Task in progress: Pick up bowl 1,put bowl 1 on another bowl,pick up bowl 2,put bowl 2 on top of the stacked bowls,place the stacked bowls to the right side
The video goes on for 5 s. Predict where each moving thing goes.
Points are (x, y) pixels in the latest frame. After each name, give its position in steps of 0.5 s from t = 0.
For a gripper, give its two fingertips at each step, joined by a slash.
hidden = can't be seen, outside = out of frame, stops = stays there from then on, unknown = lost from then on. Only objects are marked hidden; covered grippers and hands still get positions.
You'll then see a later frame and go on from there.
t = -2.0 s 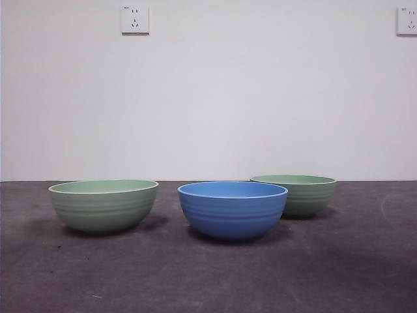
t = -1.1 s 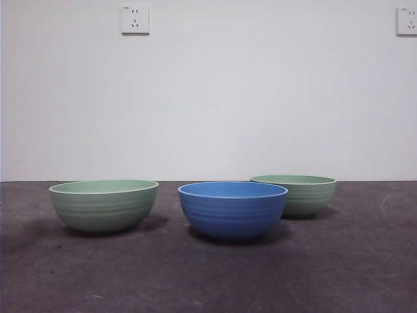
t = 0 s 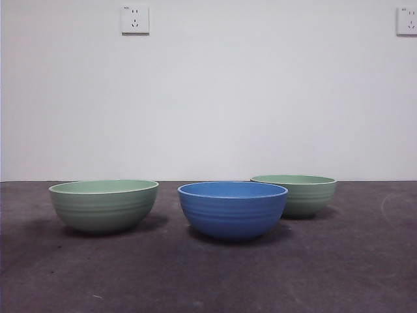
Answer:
green bowl: (294, 196) (294, 196) (294, 196) (294, 196) (294, 196) (294, 196) (294, 185) (260, 140) (233, 194) (233, 198) (233, 198)
right gripper: outside outside (355, 20)/(412, 64) (324, 115)/(382, 134) (304, 177)/(358, 188) (316, 184)/(338, 190) (325, 179)/(335, 180) (295, 130)/(305, 131) (269, 181)/(279, 180) (253, 175)/(278, 177) outside

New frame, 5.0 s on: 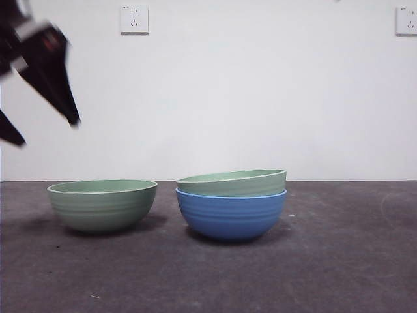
green bowl: (233, 198) (233, 198) (233, 198) (233, 198) (233, 198) (228, 196) (230, 197) (231, 197) (231, 197) (230, 196) (256, 181)
green bowl: (104, 207) (104, 207) (123, 153) (204, 68) (233, 161) (225, 184) (228, 186) (229, 186) (229, 186) (228, 184) (255, 170)
blue bowl: (233, 211) (233, 211) (233, 211) (233, 211) (233, 211) (228, 211) (230, 211) (231, 211) (231, 211) (229, 211) (255, 197)
left gripper: (23, 145)/(76, 125) (45, 194)/(80, 186) (70, 152)/(90, 152) (153, 76)/(165, 75) (183, 160)/(194, 163) (170, 179)/(201, 172) outside outside outside outside outside
right gripper: outside outside outside outside outside outside outside (243, 162)/(302, 179) (249, 178)/(297, 194) (261, 189)/(287, 200) (292, 175)/(308, 181)

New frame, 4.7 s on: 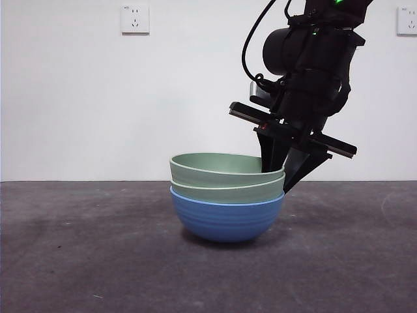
green bowl: (228, 194) (280, 169) (320, 165) (331, 187) (332, 190) stops
green bowl: (227, 183) (280, 159) (320, 155) (330, 178) (331, 181) stops
blue bowl: (227, 211) (280, 184) (320, 179) (331, 200) stops
right gripper: (266, 187)/(282, 194) (315, 164)/(331, 170) (353, 162)/(369, 165) (362, 184)/(381, 191) (359, 171)/(382, 181) outside outside outside outside outside outside

